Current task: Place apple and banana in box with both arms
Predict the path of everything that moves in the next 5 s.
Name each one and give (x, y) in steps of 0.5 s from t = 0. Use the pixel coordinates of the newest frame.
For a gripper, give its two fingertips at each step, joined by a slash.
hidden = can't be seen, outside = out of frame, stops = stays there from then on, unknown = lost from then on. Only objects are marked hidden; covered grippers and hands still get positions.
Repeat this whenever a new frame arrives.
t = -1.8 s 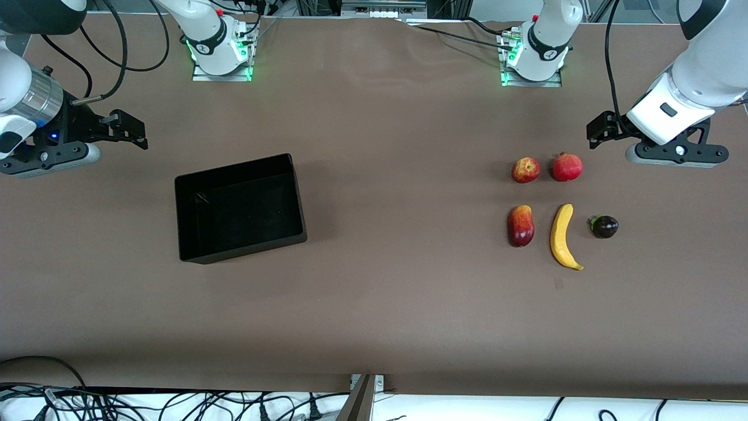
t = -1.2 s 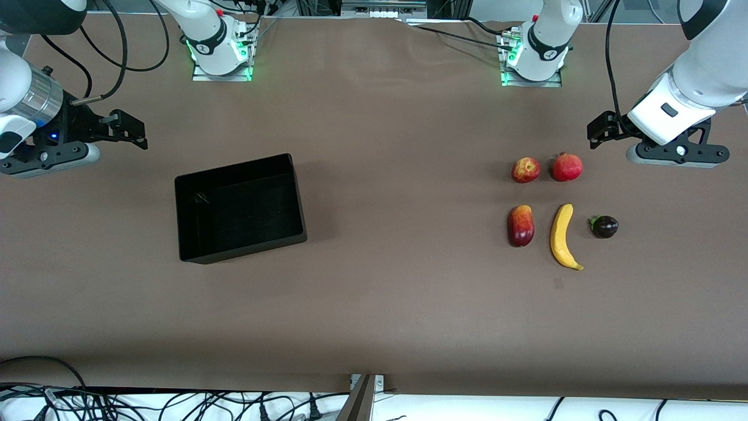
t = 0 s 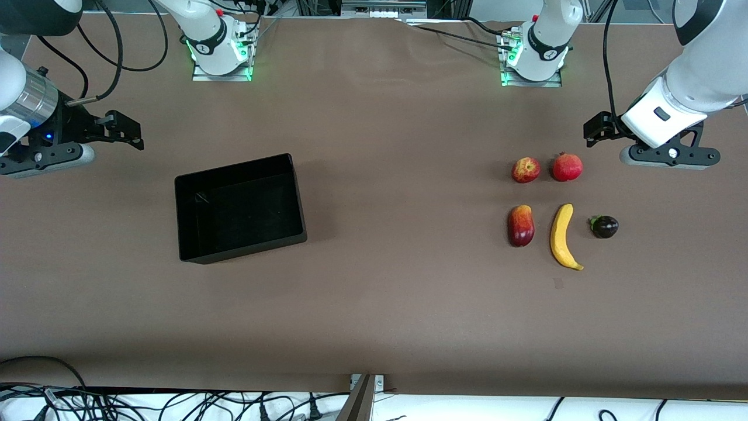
black box: (240, 208) (240, 208) (240, 208) (240, 208) (240, 208) (240, 208) (252, 209) (313, 211) (389, 201) (422, 194) (424, 193)
red-yellow apple: (526, 170) (526, 170) (526, 170) (526, 170) (526, 170) (526, 170) (526, 170) hidden hidden (567, 175) (560, 174)
robot's left gripper: (589, 144)/(635, 147) (589, 144)/(635, 147) (589, 144)/(635, 147) (588, 142)/(634, 145) (563, 149)/(604, 153) (521, 167)/(554, 173) (512, 168)/(543, 174) (508, 169)/(529, 173) (529, 169)/(552, 173) (557, 172)/(584, 177) (543, 172)/(569, 178)
robot's right gripper: (96, 156)/(140, 146) (96, 156)/(140, 146) (96, 156)/(140, 146) (126, 183)/(166, 174) (151, 213)/(185, 206) (169, 219)/(193, 215) (186, 218)/(187, 217) (248, 214)/(250, 214) (335, 198)/(337, 198) (366, 194)/(368, 194) (325, 209)/(352, 206)

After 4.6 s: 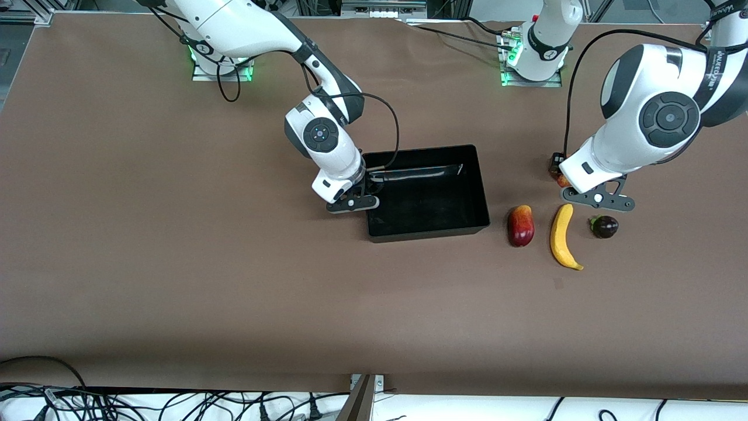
red-yellow apple: (567, 175) (560, 174) hidden hidden hidden (442, 171) stops
yellow banana: (563, 237) (563, 237) (563, 237) (563, 237) (563, 237) (563, 237) (563, 237) (563, 237) (574, 238) (543, 222) (445, 192)
robot's left gripper: (557, 173)/(584, 178) (537, 171)/(563, 176) (462, 176)/(485, 179) (431, 173)/(452, 174) (429, 176)/(458, 176) (468, 192)/(503, 191) (545, 240)/(577, 244) (541, 244)/(567, 251) (555, 243)/(567, 246) (524, 231)/(538, 233) (422, 205)/(436, 203)
robot's right gripper: (365, 195)/(370, 194) (306, 211)/(338, 208) (164, 179)/(205, 173) (116, 162)/(159, 155) (110, 162)/(152, 157) (99, 166)/(144, 161) stops

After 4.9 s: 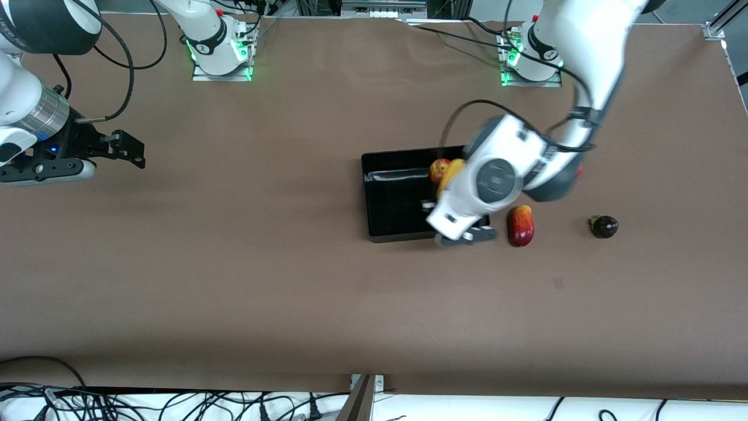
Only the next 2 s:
yellow banana: (451, 192) (405, 193) (402, 197) stops
robot's left gripper: (433, 207)/(447, 205) (392, 204)/(404, 202) (387, 206)/(401, 203) (404, 216)/(436, 208) (515, 202)/(555, 201)

